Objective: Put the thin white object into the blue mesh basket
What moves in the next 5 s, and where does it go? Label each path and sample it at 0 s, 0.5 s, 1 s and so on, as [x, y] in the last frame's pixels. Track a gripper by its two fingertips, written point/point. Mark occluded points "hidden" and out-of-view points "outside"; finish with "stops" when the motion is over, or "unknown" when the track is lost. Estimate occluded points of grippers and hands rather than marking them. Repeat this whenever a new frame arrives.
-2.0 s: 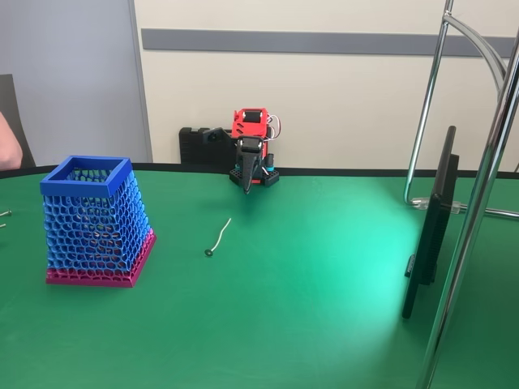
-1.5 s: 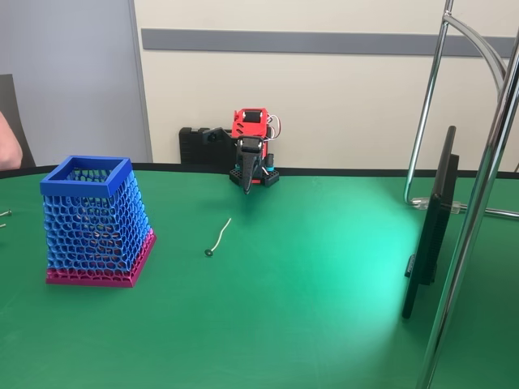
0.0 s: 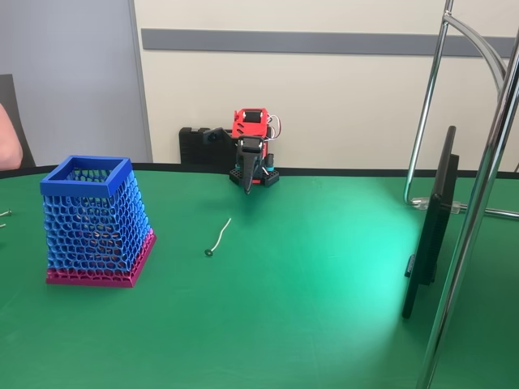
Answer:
gripper: [247, 195]/[247, 195] [244, 195]/[244, 195] [228, 177]/[228, 177] [213, 178]/[213, 178] [215, 199]/[215, 199] [209, 219]/[220, 221] [207, 238]/[218, 240] [204, 244]/[215, 246] [202, 248]/[211, 251] [201, 250]/[208, 252] [205, 252]/[210, 253]

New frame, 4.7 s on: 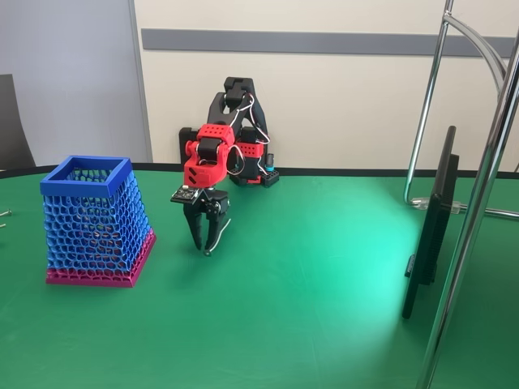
thin white wick with metal base: [219, 238] [217, 239] [216, 240] [214, 241] [212, 242] [212, 242] [212, 242] [212, 242] [213, 242] [214, 241] [194, 230]
gripper: [201, 251]/[207, 253] [206, 252]/[211, 253] [202, 255]/[206, 256] [200, 254]/[200, 254] [202, 248]/[208, 249] [201, 254]/[211, 257] [202, 257]/[214, 261] [196, 258]/[208, 262] [195, 260]/[200, 261] [194, 259]/[195, 259] [178, 246]/[179, 246]

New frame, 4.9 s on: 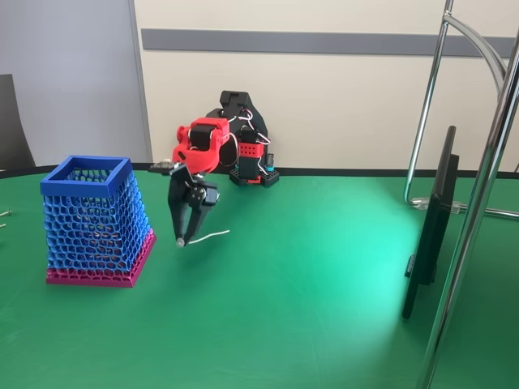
thin white wick with metal base: [203, 237] [159, 199] [117, 151] [99, 124] [100, 138] [105, 161] [107, 192] [105, 231] stops
gripper: [183, 250]/[184, 250] [139, 186]/[140, 186] [108, 120]/[109, 121] [92, 78]/[93, 79] [77, 115]/[78, 116] [85, 148]/[86, 148] [100, 156]/[106, 158] [130, 158]/[137, 160] [188, 170]/[191, 169] [237, 180]/[237, 180] [247, 189]/[247, 188]

